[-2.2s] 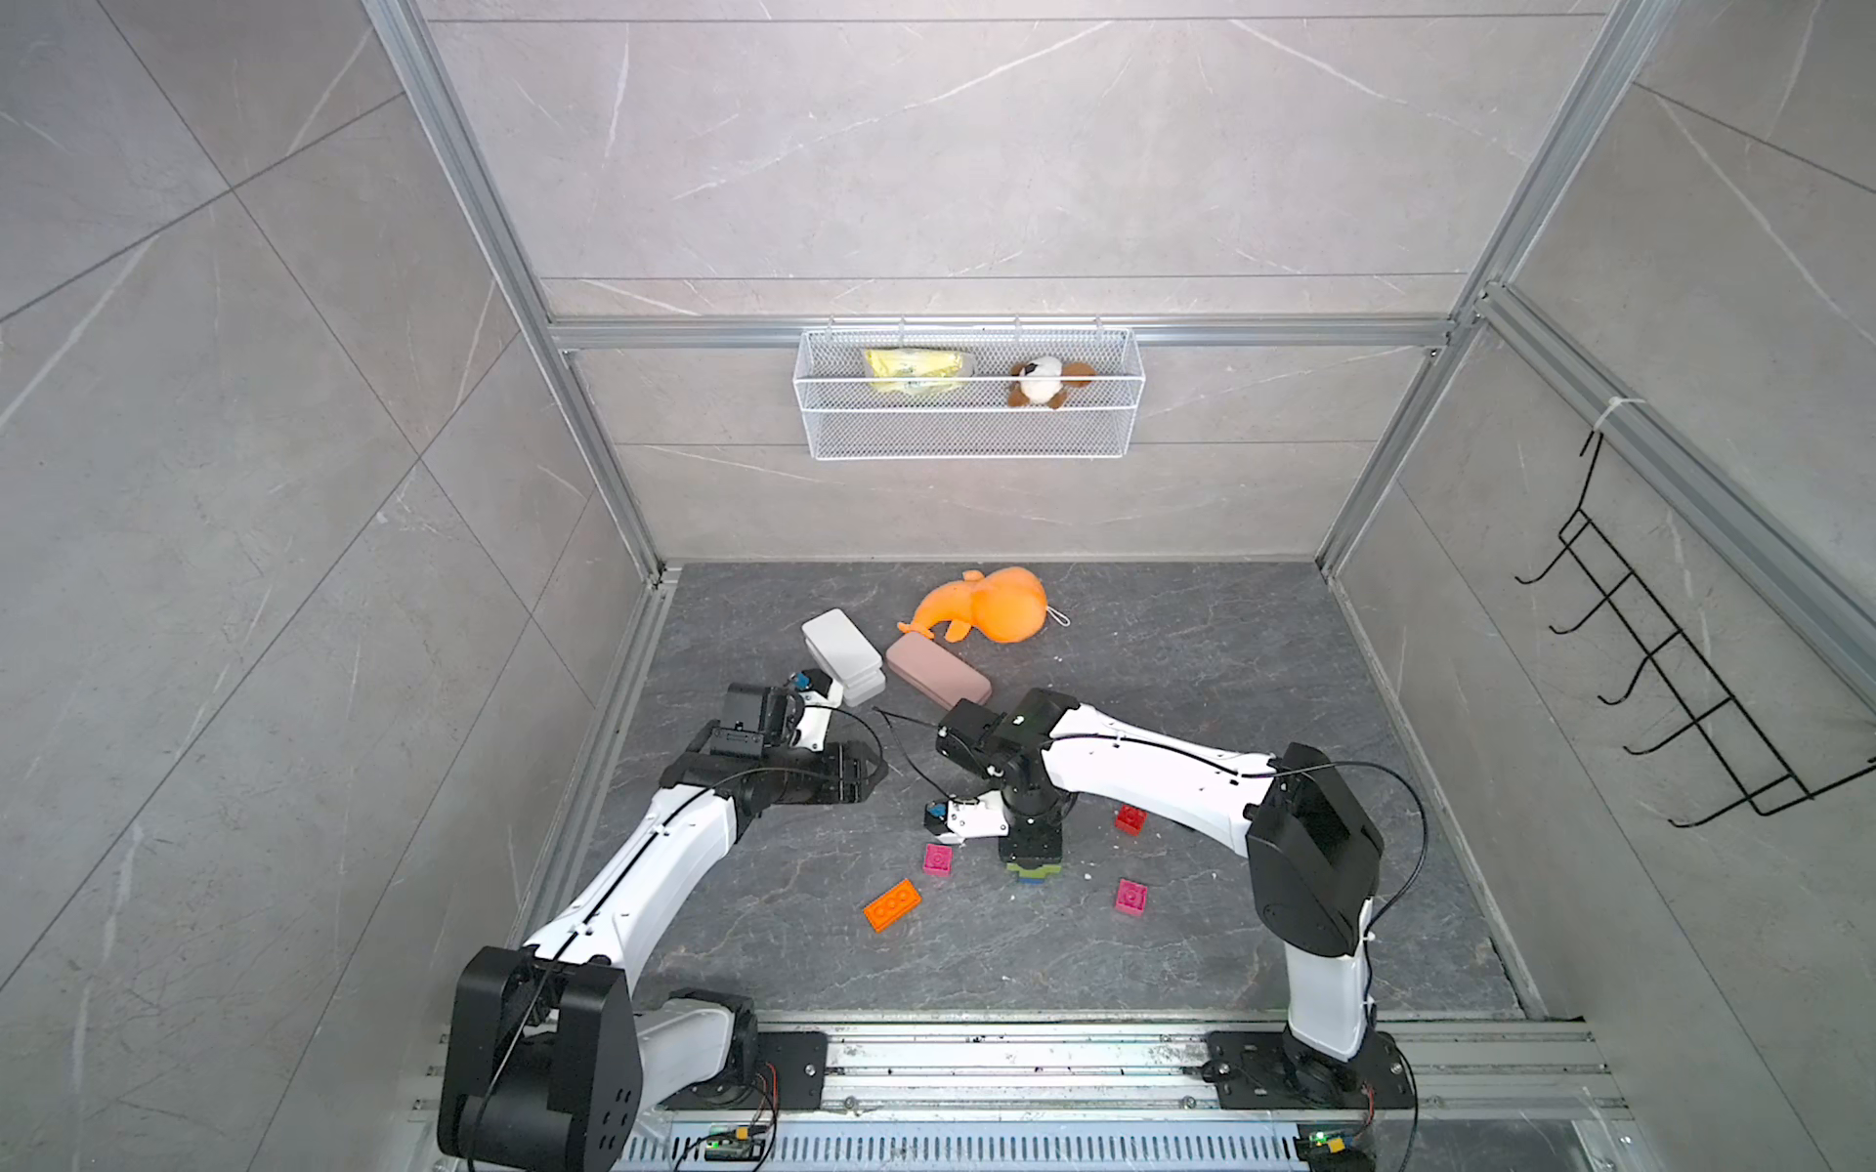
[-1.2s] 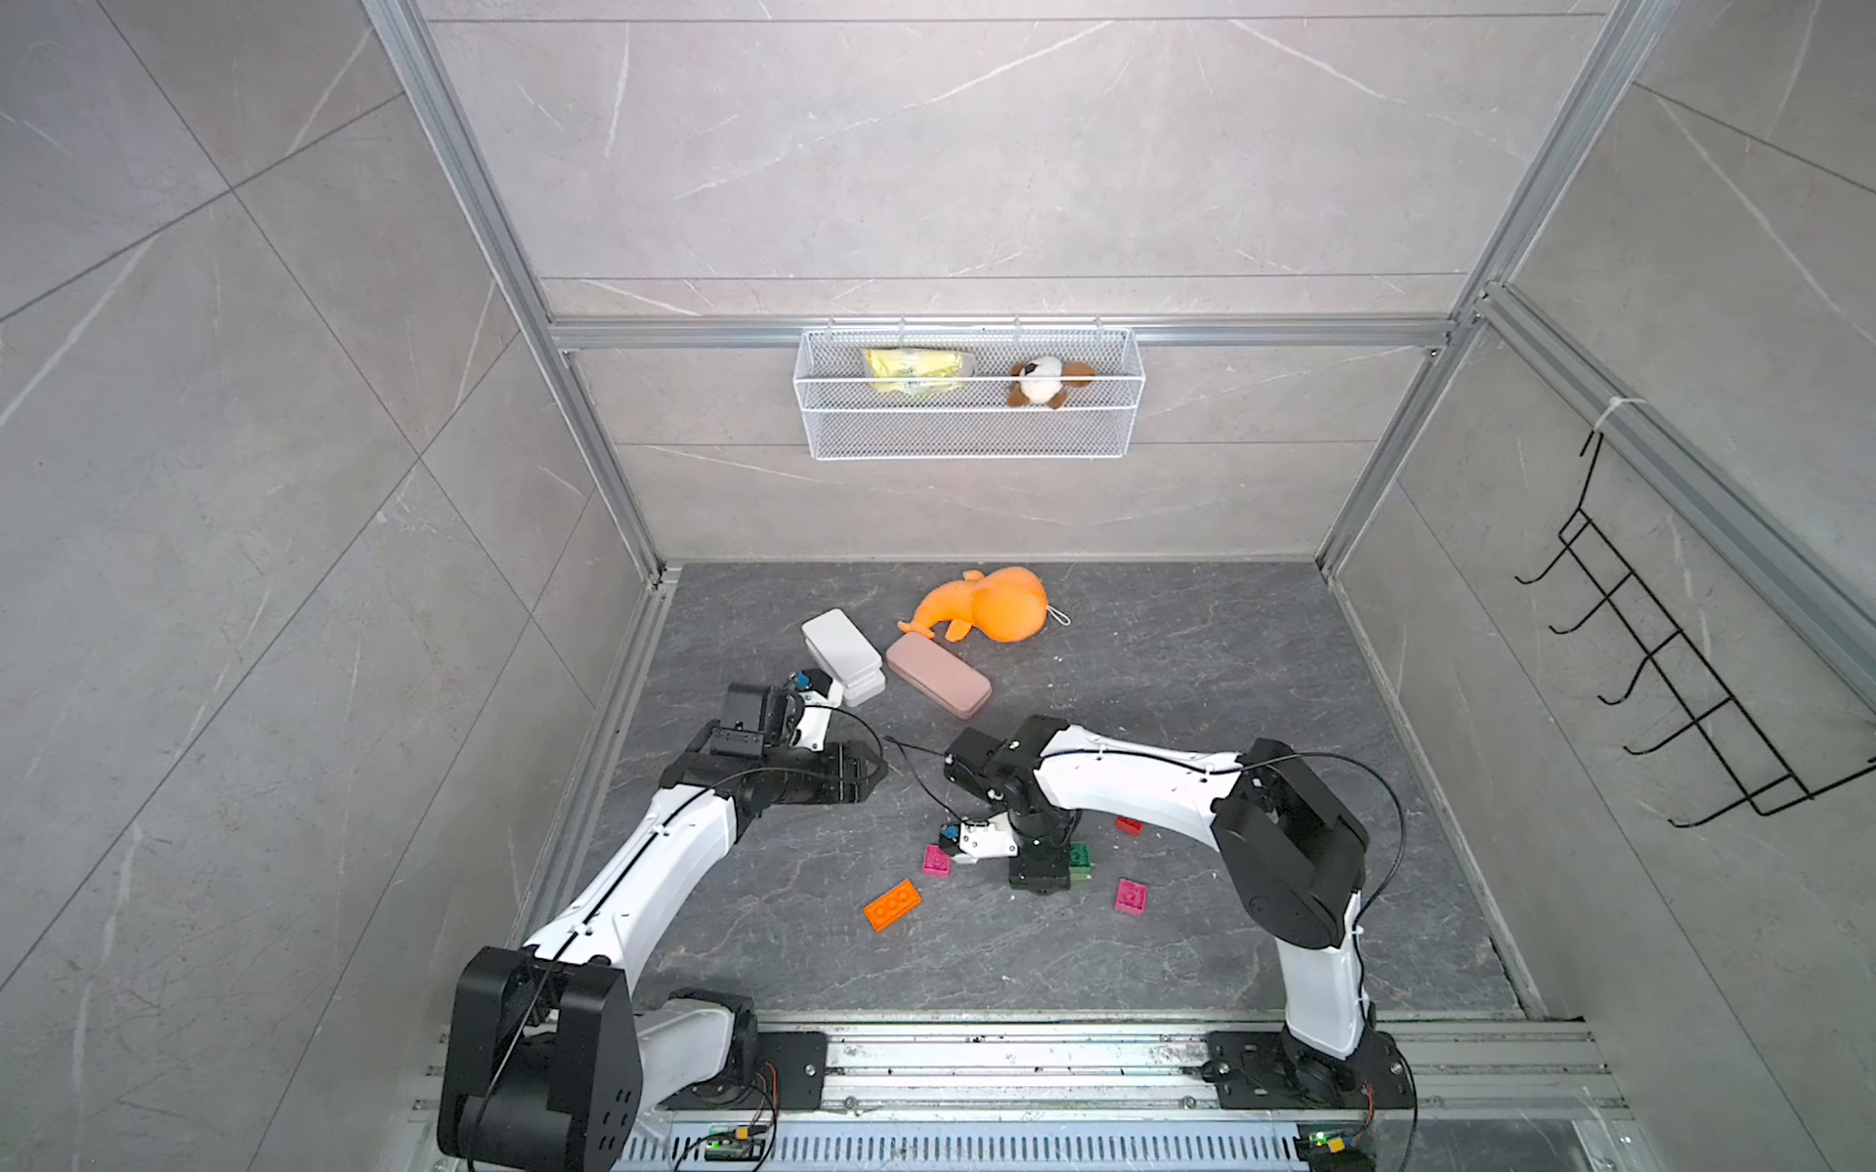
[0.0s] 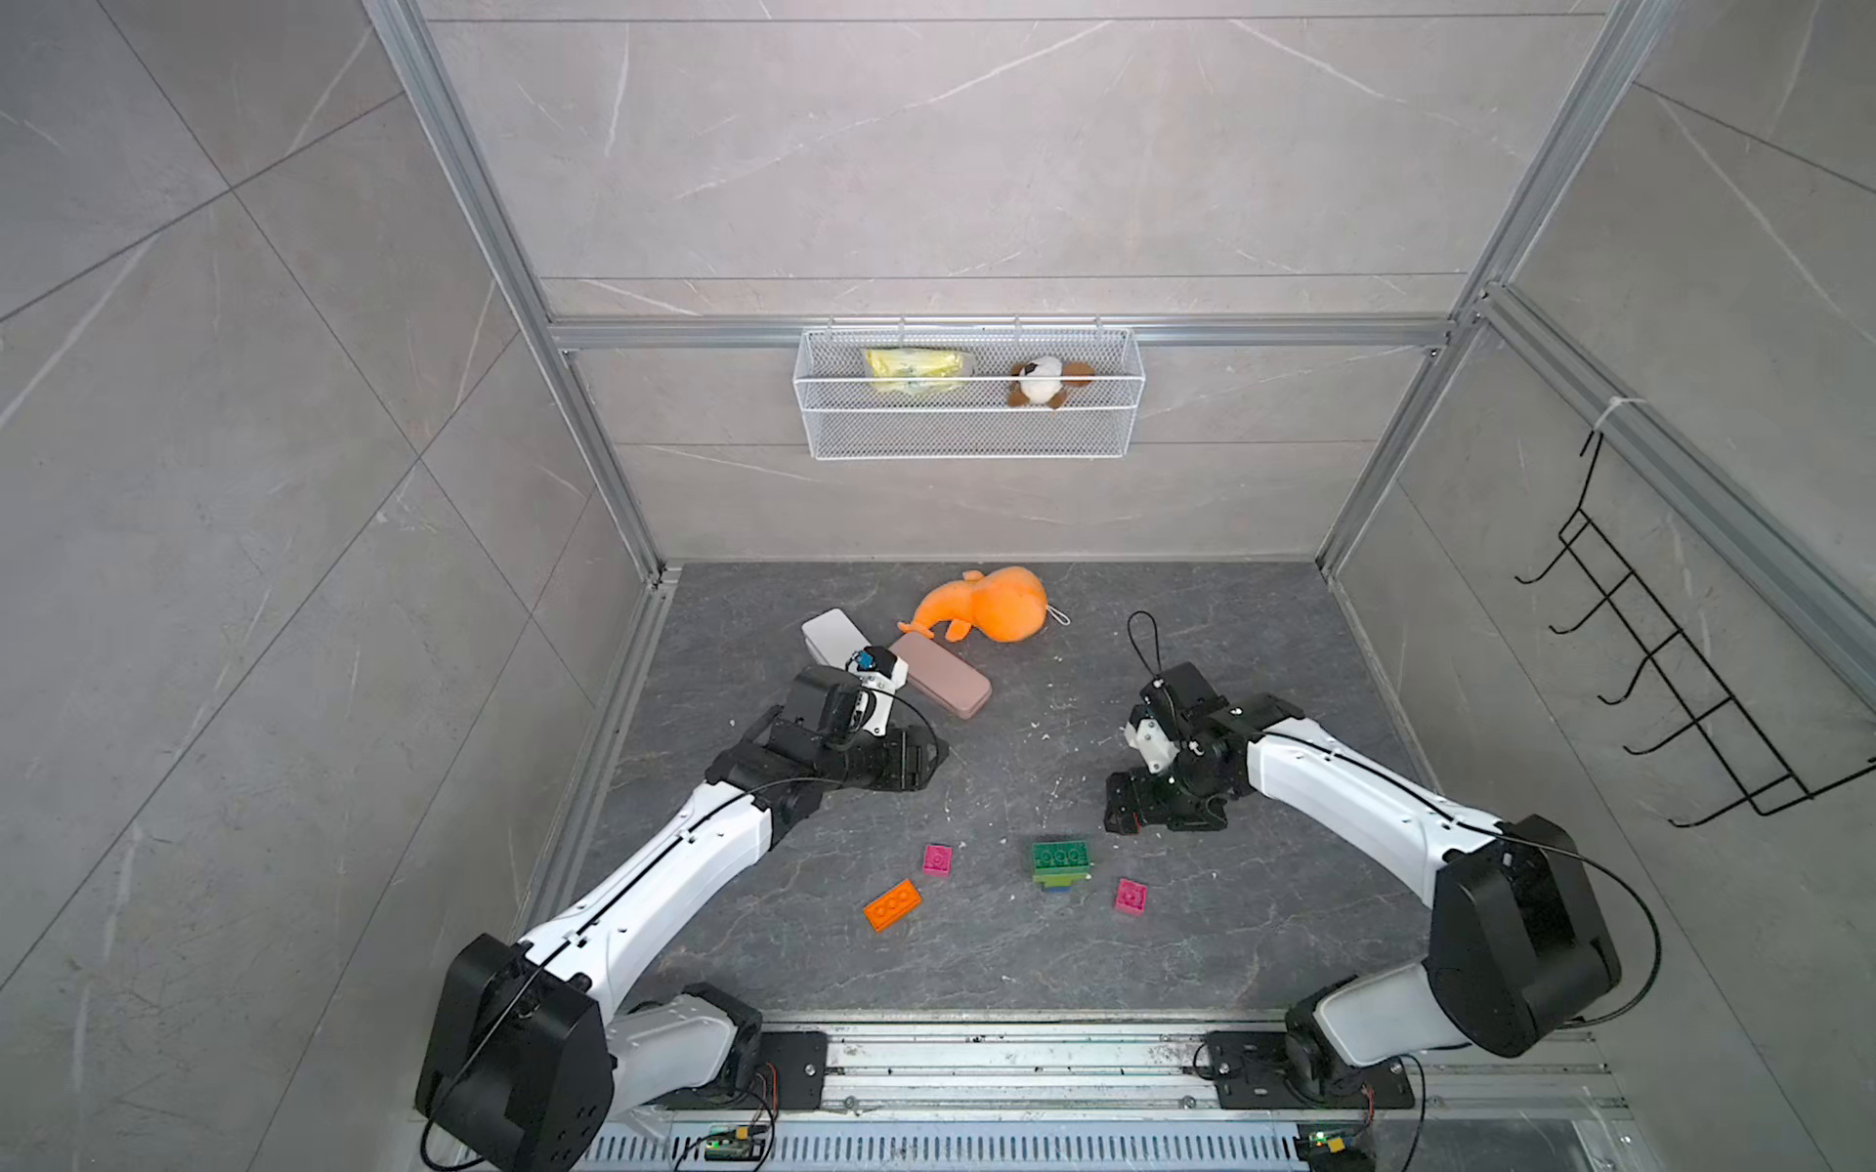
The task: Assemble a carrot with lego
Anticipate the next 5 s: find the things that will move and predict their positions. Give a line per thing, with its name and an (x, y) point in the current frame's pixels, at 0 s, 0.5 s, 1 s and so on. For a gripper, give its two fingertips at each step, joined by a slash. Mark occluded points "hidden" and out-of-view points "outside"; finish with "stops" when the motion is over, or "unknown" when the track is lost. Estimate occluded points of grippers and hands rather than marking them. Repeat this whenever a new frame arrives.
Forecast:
red lego brick: hidden (1130, 814) (1132, 812) (1134, 812) hidden hidden (1080, 834) (1066, 841) stops
robot's right gripper: (1107, 826)/(1168, 823) (1094, 804)/(1143, 810) (1111, 808)/(1143, 811) (1112, 809)/(1144, 810) (1117, 809)/(1141, 807) (1086, 825)/(1102, 805) (1090, 861)/(1094, 833) (1072, 855)/(1071, 828) stops

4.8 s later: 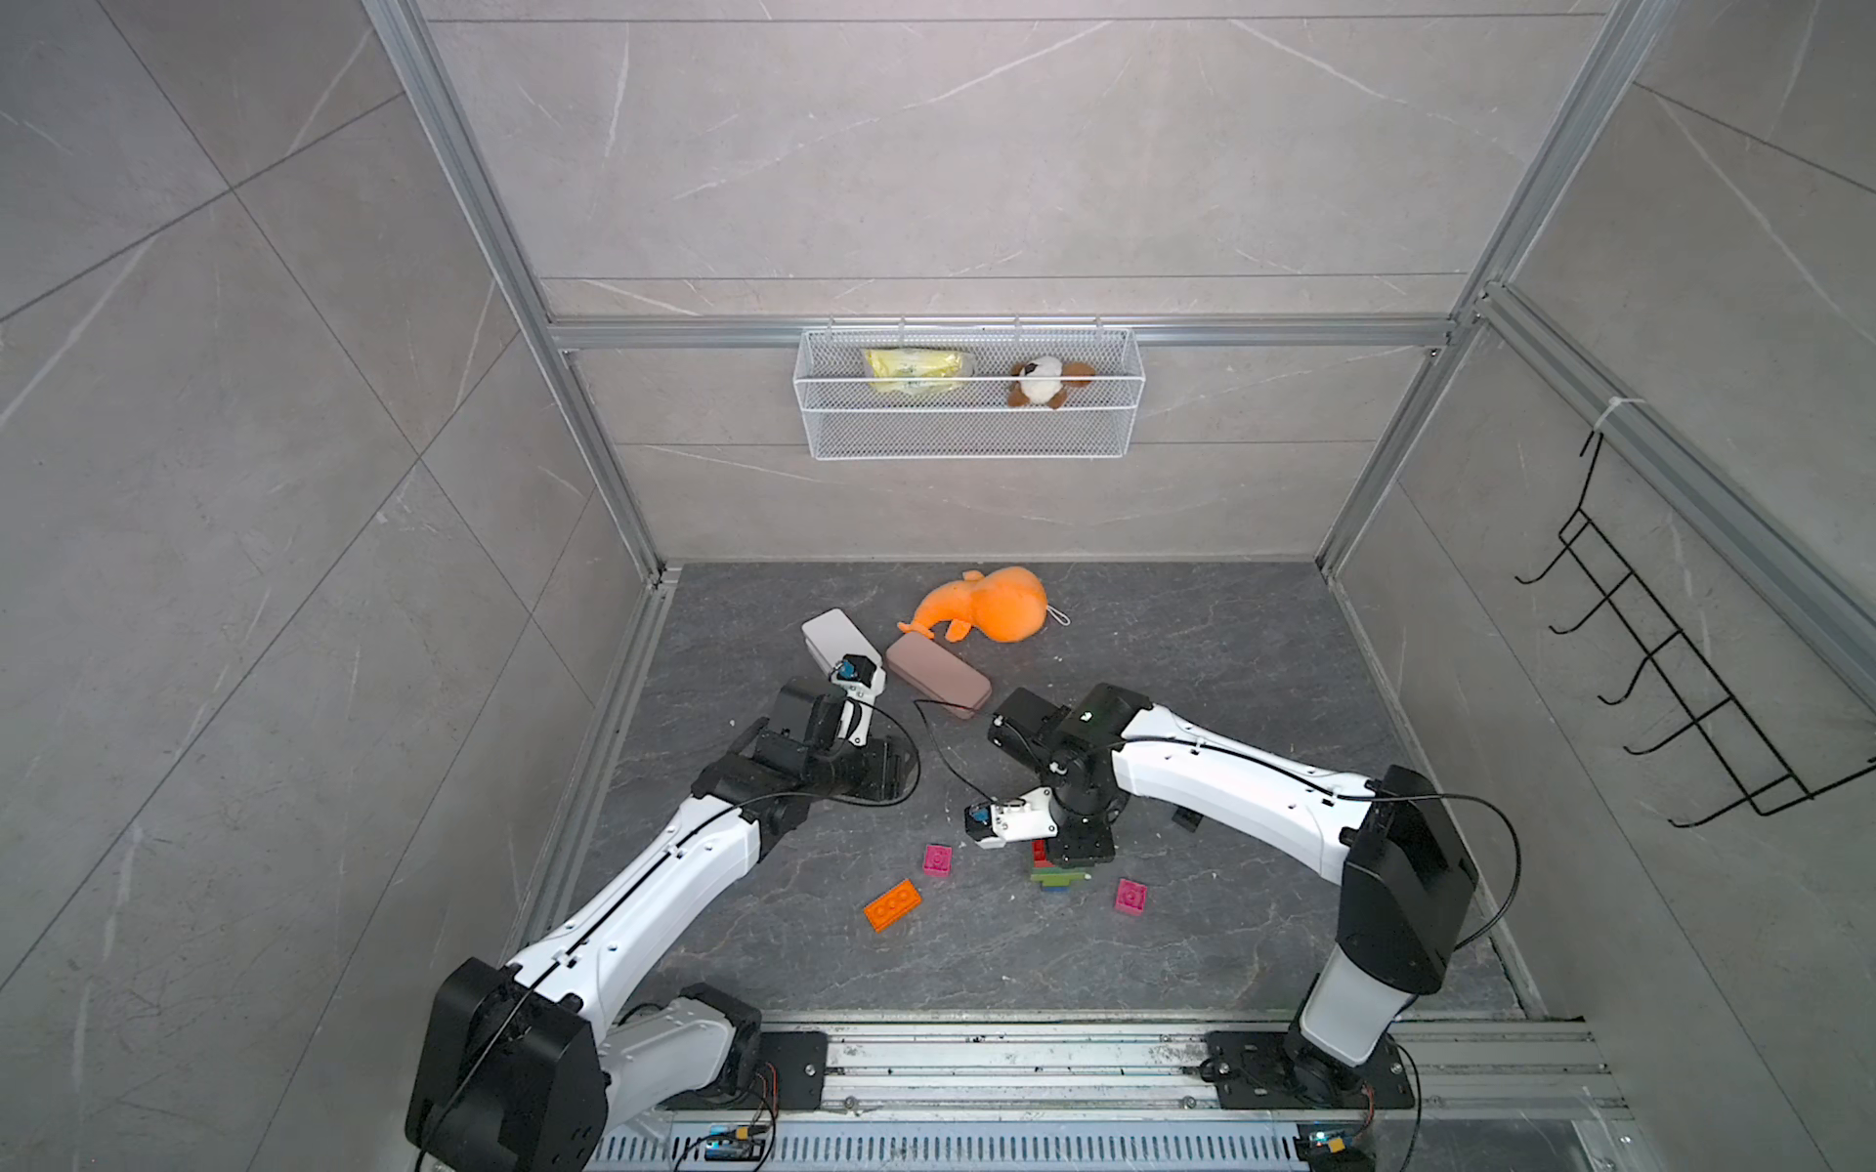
dark green lego brick: (1058, 858) (1057, 858) (1055, 856) (1041, 841) (1026, 826) stops
lime green lego brick: (1058, 873) (1057, 872) (1055, 870) (1041, 854) (1026, 838) stops
small blue lego brick: (1055, 885) (1054, 884) (1052, 882) (1039, 864) (1026, 847) stops
red lego brick: (1058, 847) (1057, 846) (1055, 844) (1041, 828) (1026, 812) stops
robot's left gripper: (870, 747)/(915, 755) (871, 747)/(915, 755) (870, 748)/(915, 755) (870, 747)/(915, 755) (870, 747)/(915, 755) (884, 749)/(927, 761) (886, 748)/(928, 760) (890, 749)/(932, 762) (956, 772)/(989, 810) (979, 749)/(1011, 787) (980, 751)/(1012, 789)
robot's right gripper: (1069, 864)/(1065, 838) (1068, 868)/(1065, 842) (1062, 864)/(1061, 838) (1036, 833)/(1035, 808) (1040, 838)/(1046, 782) (1145, 779)/(1193, 760) (1164, 809)/(1217, 807) (1166, 821)/(1213, 803) stops

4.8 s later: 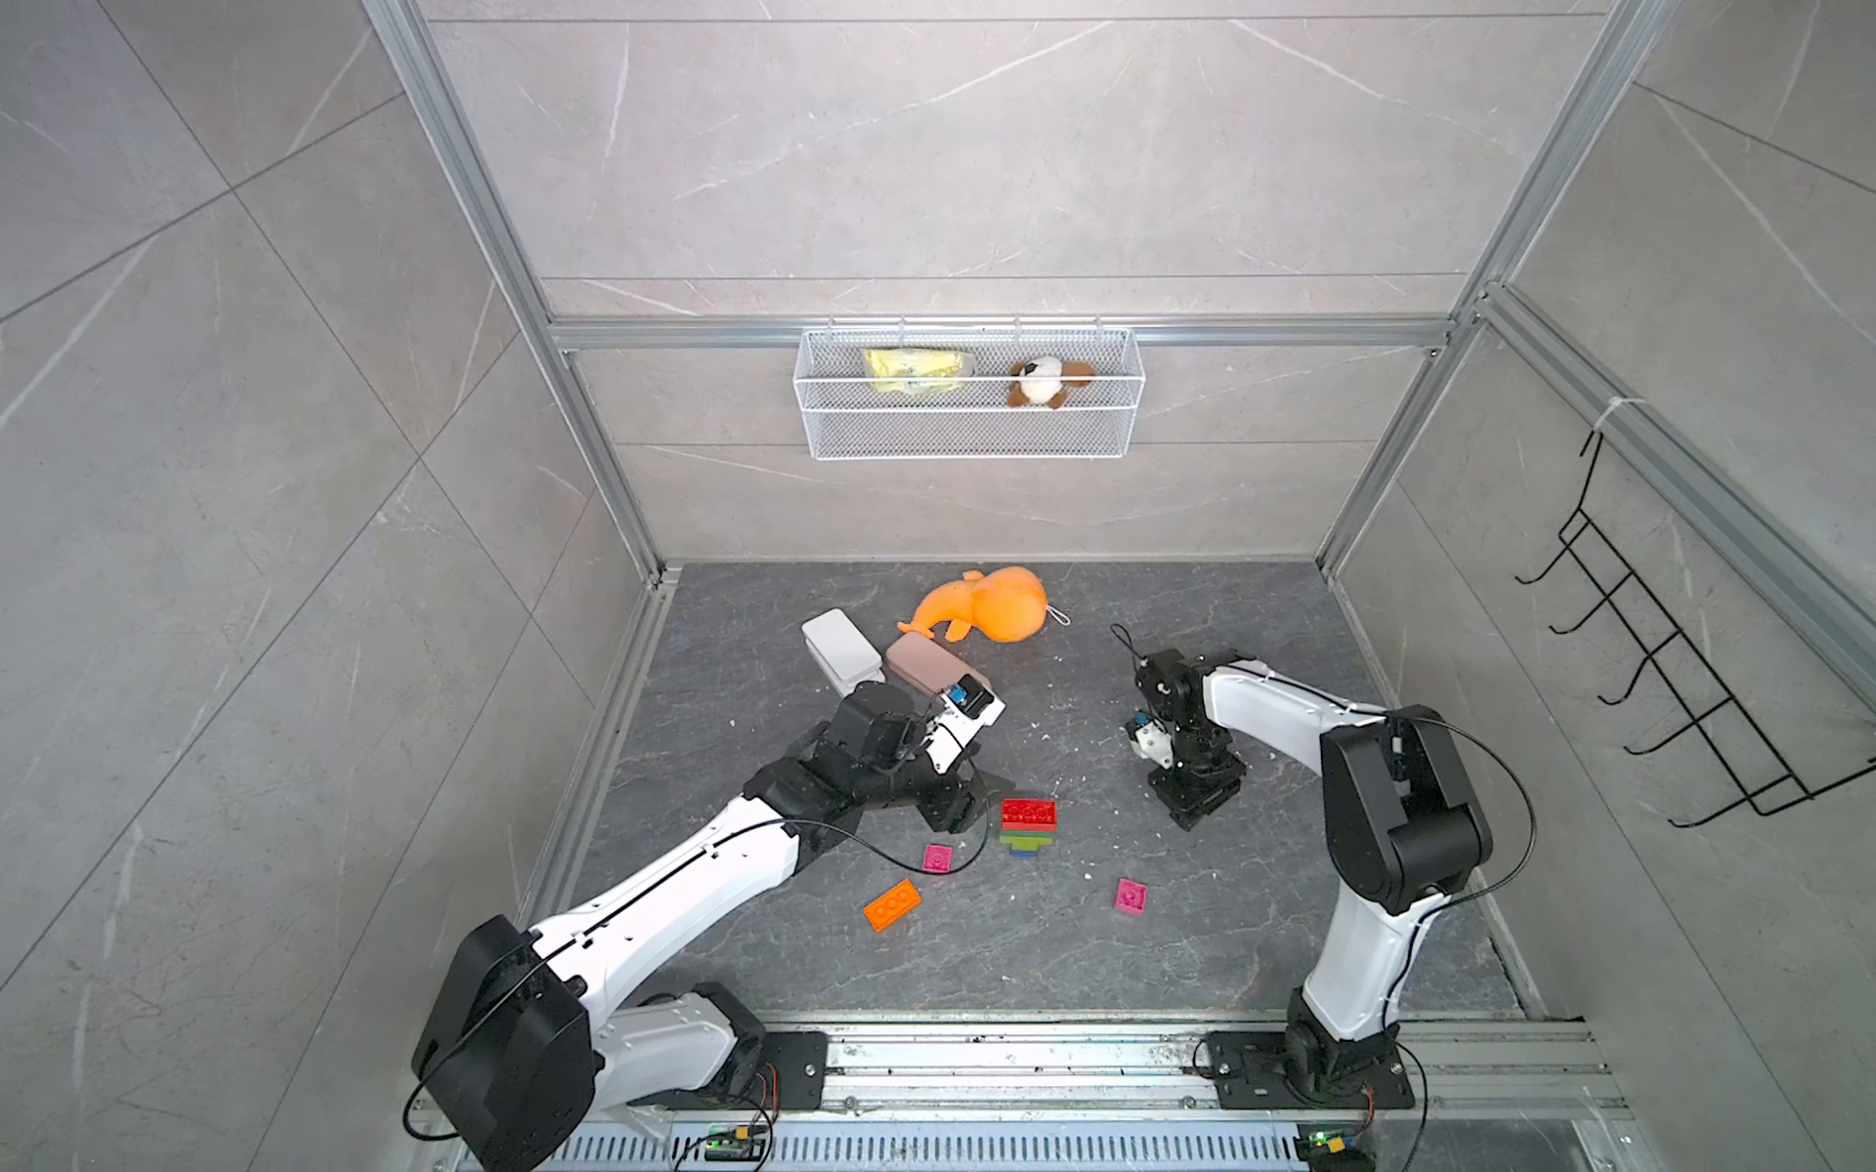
robot's left gripper: (979, 749)/(1012, 788) (980, 752)/(1012, 790) (980, 754)/(1011, 791) (979, 755)/(1011, 792) (976, 756)/(1008, 792) (911, 747)/(950, 770) (870, 769)/(911, 794) (824, 762)/(870, 780) stops
robot's right gripper: (1184, 826)/(1206, 811) (1177, 821)/(1200, 805) (1176, 823)/(1197, 809) (1170, 822)/(1195, 806) (1172, 816)/(1191, 804) (1122, 774)/(1137, 754) (1048, 816)/(1049, 790) stops

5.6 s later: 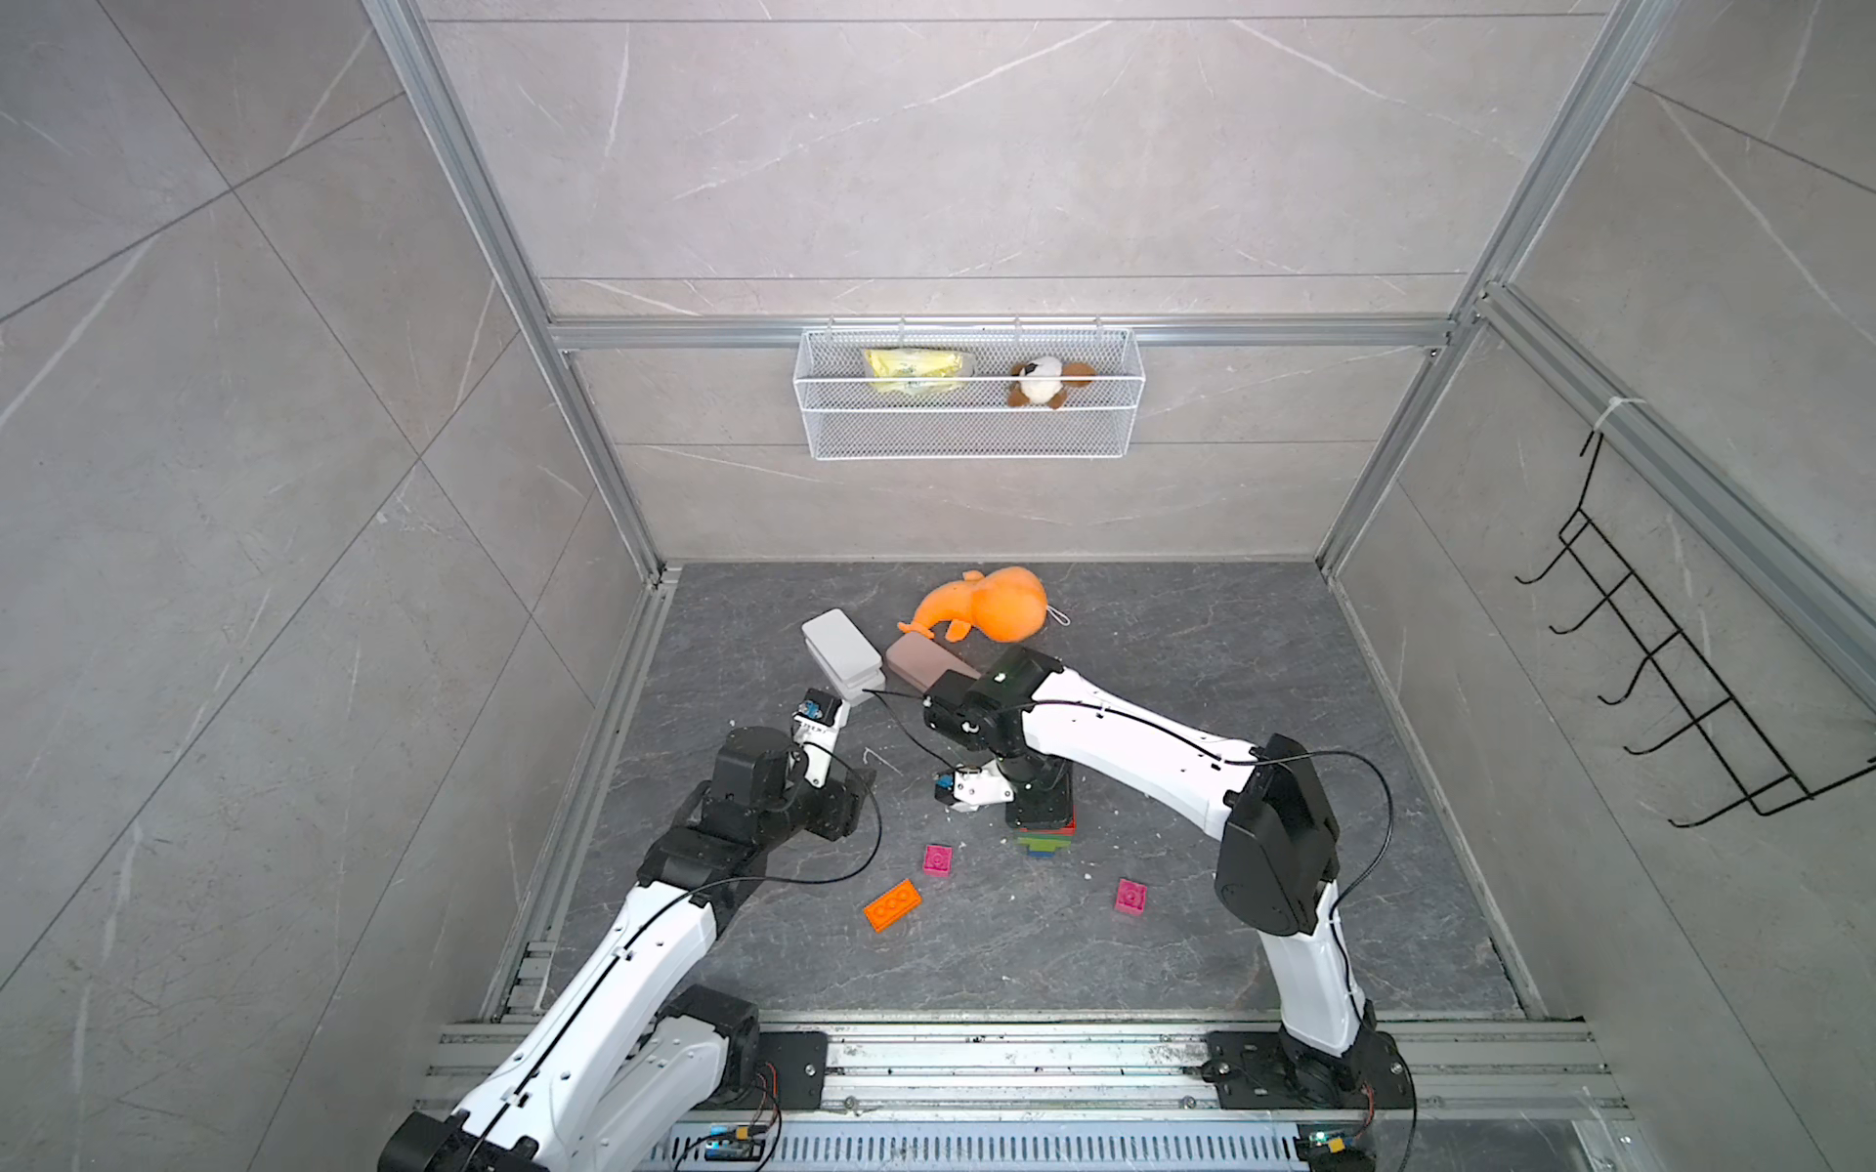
orange lego brick: (891, 905) (891, 905) (891, 905) (892, 905) (893, 905) (894, 905) (895, 899) (896, 893) (915, 847) (975, 781) (1039, 780)
robot's left gripper: (826, 756)/(872, 775) (827, 756)/(873, 775) (851, 768)/(893, 790) (889, 817)/(925, 865) (879, 866)/(908, 921) (873, 880)/(896, 925) (879, 888)/(892, 912) (879, 883)/(894, 909) (881, 864)/(893, 886) (968, 757)/(975, 783) (1042, 767)/(1042, 792)
robot's right gripper: (1055, 825)/(1055, 800) (1048, 836)/(1051, 792) (1068, 825)/(1088, 766) (1101, 786)/(1144, 749) (1097, 782)/(1141, 750) (1093, 786)/(1135, 756) (1087, 786)/(1128, 758) (1086, 788)/(1127, 760) (1090, 787)/(1131, 760) (1123, 761)/(1163, 748) (1154, 754)/(1192, 751)

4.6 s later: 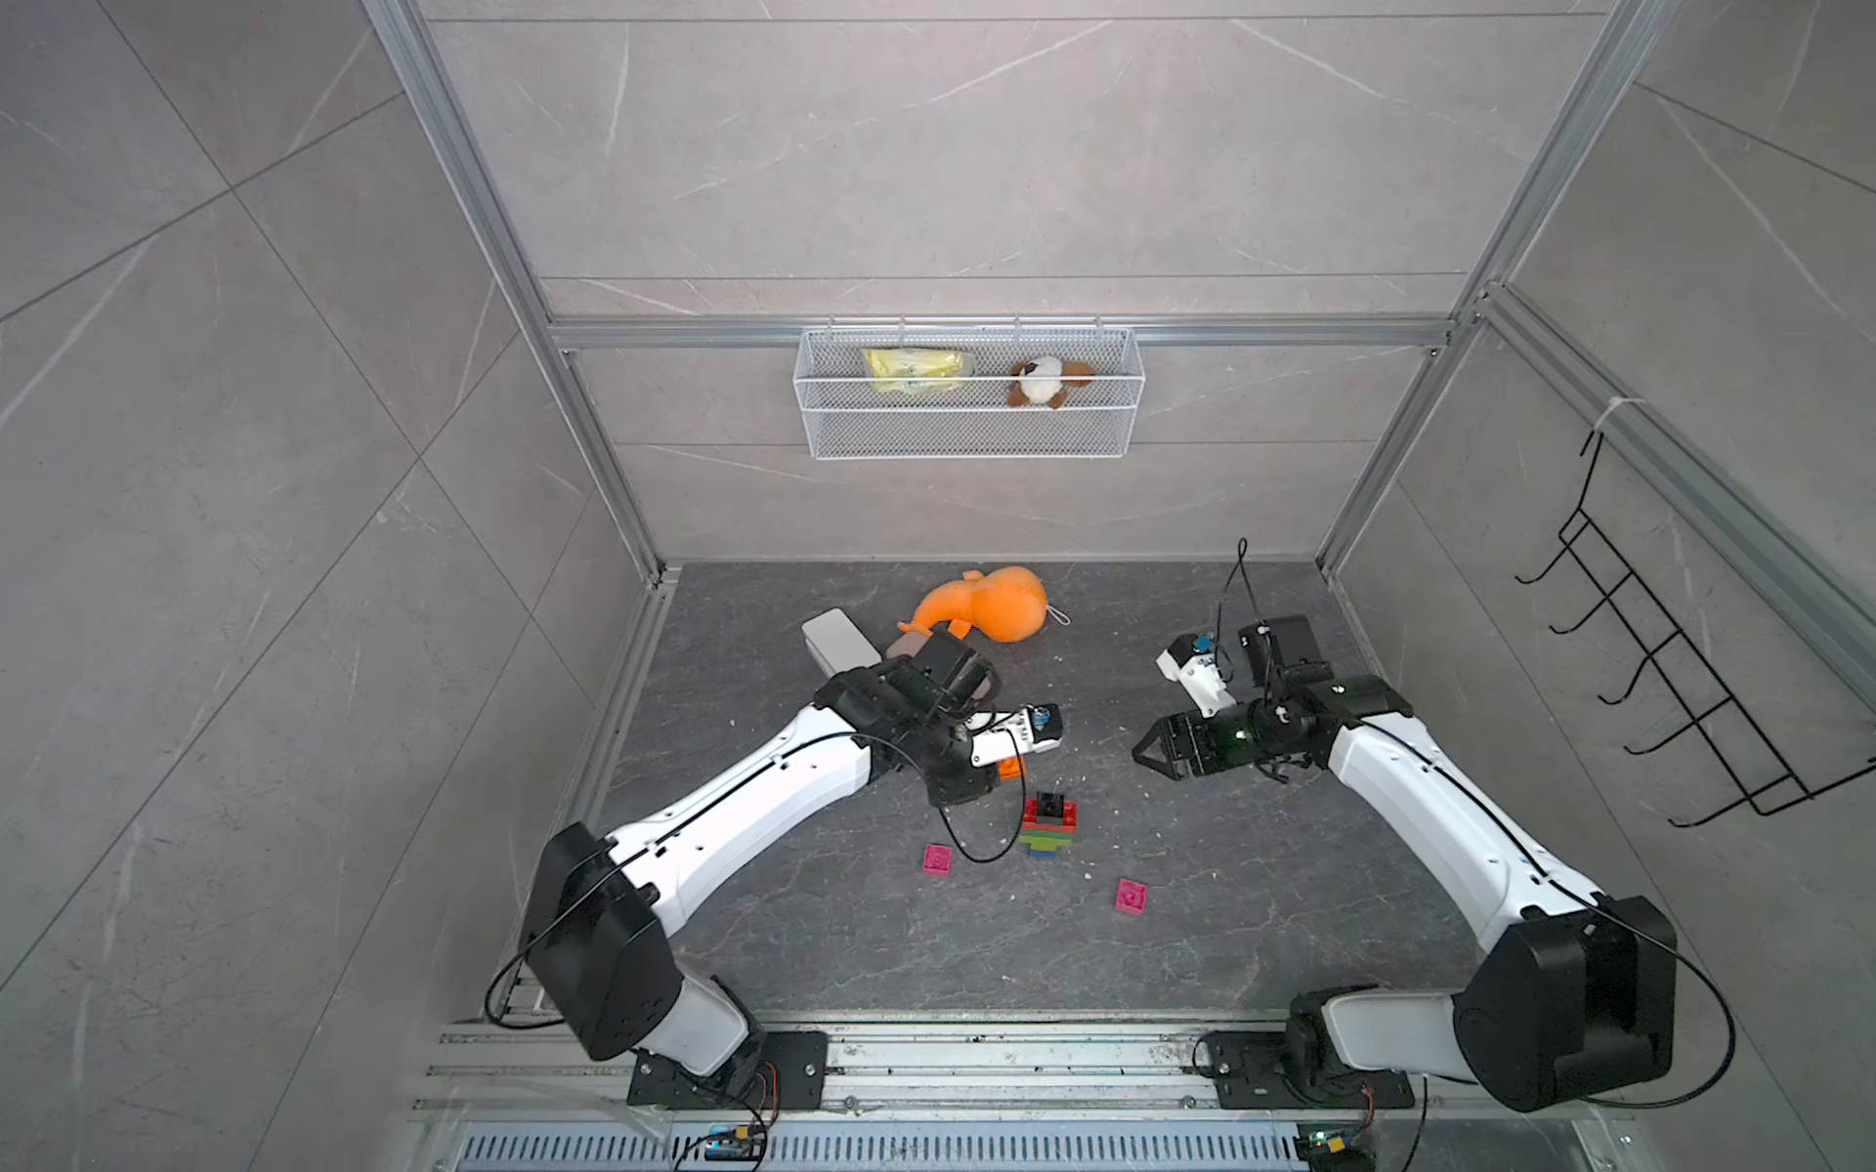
orange lego brick: (997, 771) (1049, 782) (1049, 797) stops
robot's left gripper: (990, 758)/(995, 784) (1046, 773)/(1046, 799) (1045, 789)/(1045, 814) (1047, 791)/(1046, 815) (1047, 790)/(1047, 815) (1048, 791)/(1048, 816) (1050, 792)/(1049, 818) (1049, 793)/(1050, 818) stops

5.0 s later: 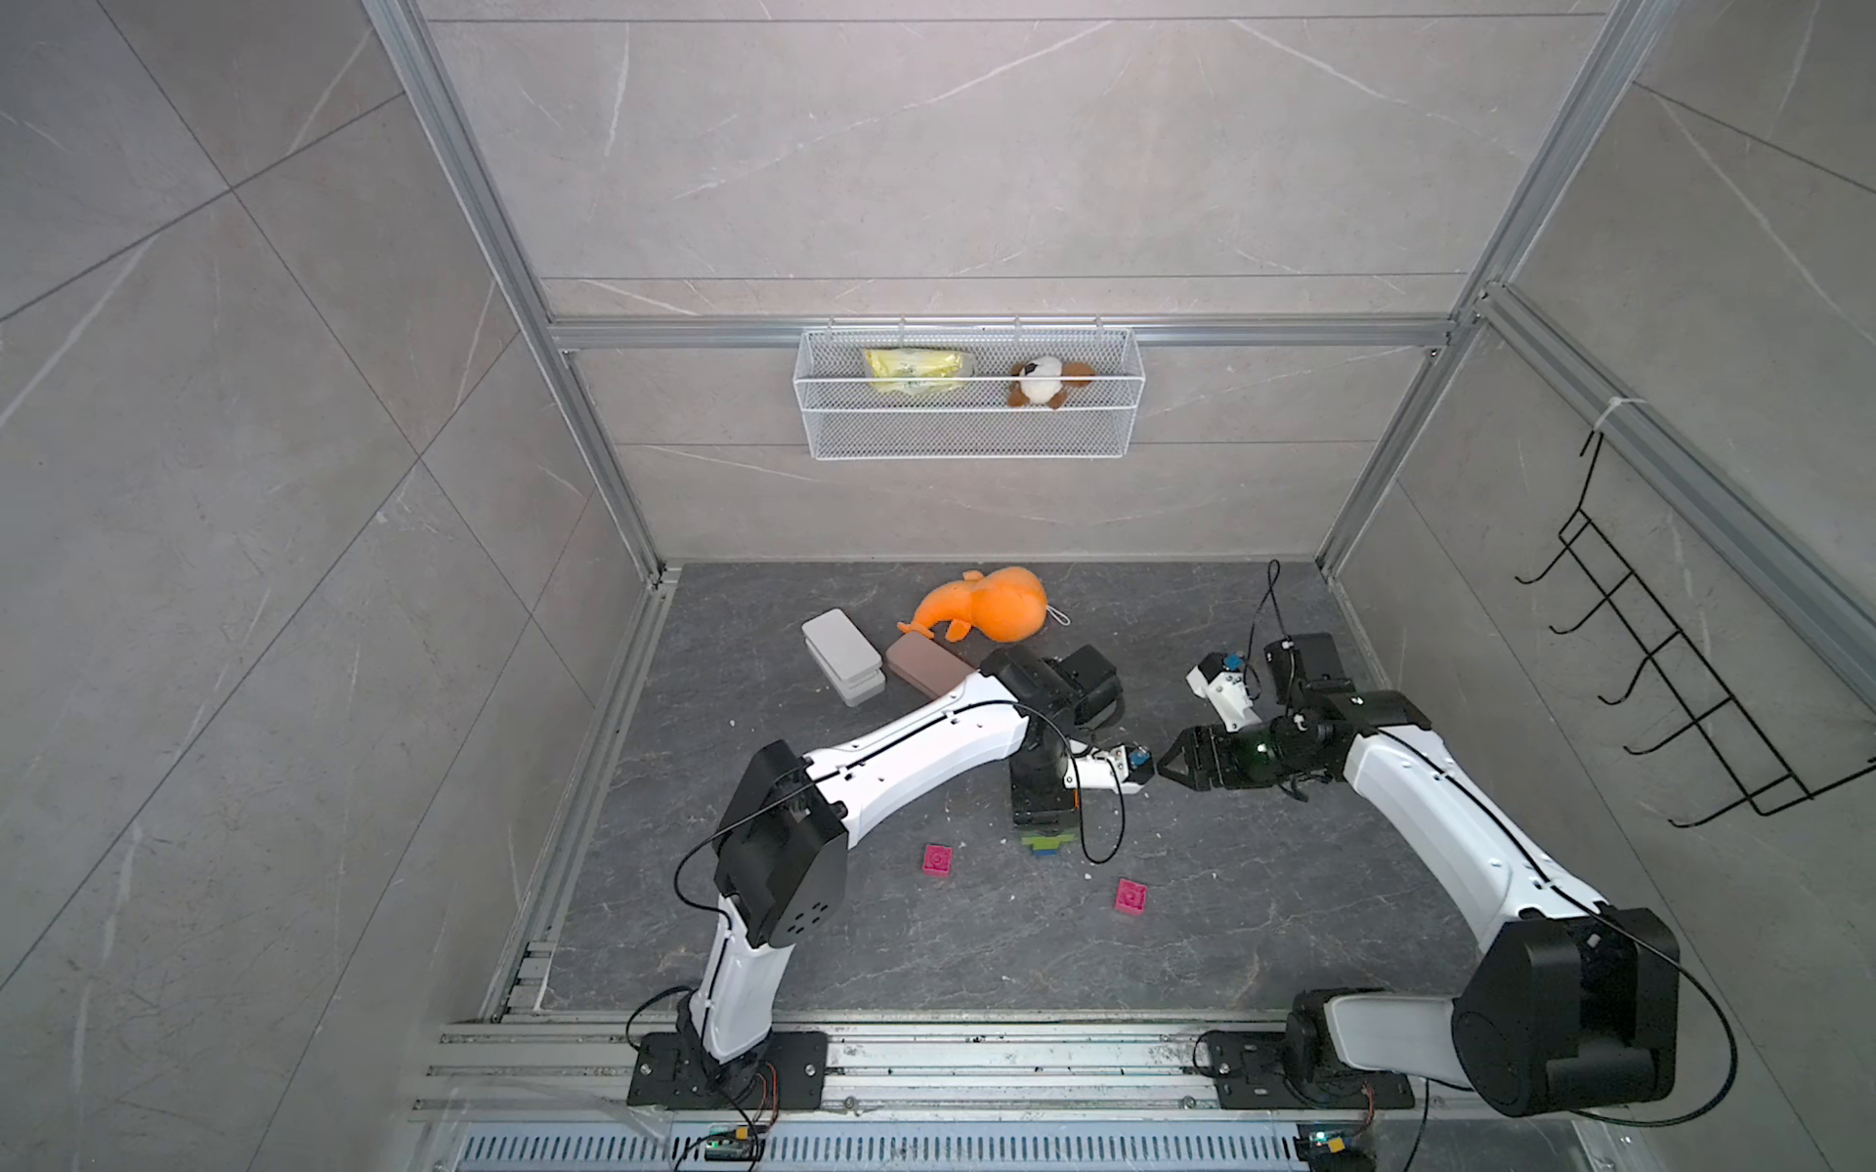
small pink lego brick: (1129, 894) (1129, 894) (1129, 894) (1129, 894) (1134, 894) (1134, 881) (1127, 798) (1126, 773) (1102, 778) (1089, 784) (1082, 788)
robot's left gripper: (1047, 782)/(1051, 833) (990, 700)/(1026, 741) (946, 694)/(991, 725) (943, 690)/(990, 720) (943, 691)/(990, 721) (939, 701)/(985, 730) (913, 720)/(960, 731) (933, 746)/(973, 749) (967, 781)/(1001, 775) (990, 806)/(1017, 794) (1003, 809)/(1027, 794)
robot's right gripper: (1159, 769)/(1197, 768) (1136, 875)/(1178, 886) (1109, 900)/(1158, 909) (1114, 891)/(1147, 897) (1115, 893)/(1147, 898) (1122, 893)/(1147, 894) (1112, 789)/(1132, 773) (1122, 779)/(1127, 752) (1103, 794)/(1100, 766) (1090, 805)/(1085, 778) (1084, 807)/(1079, 782)

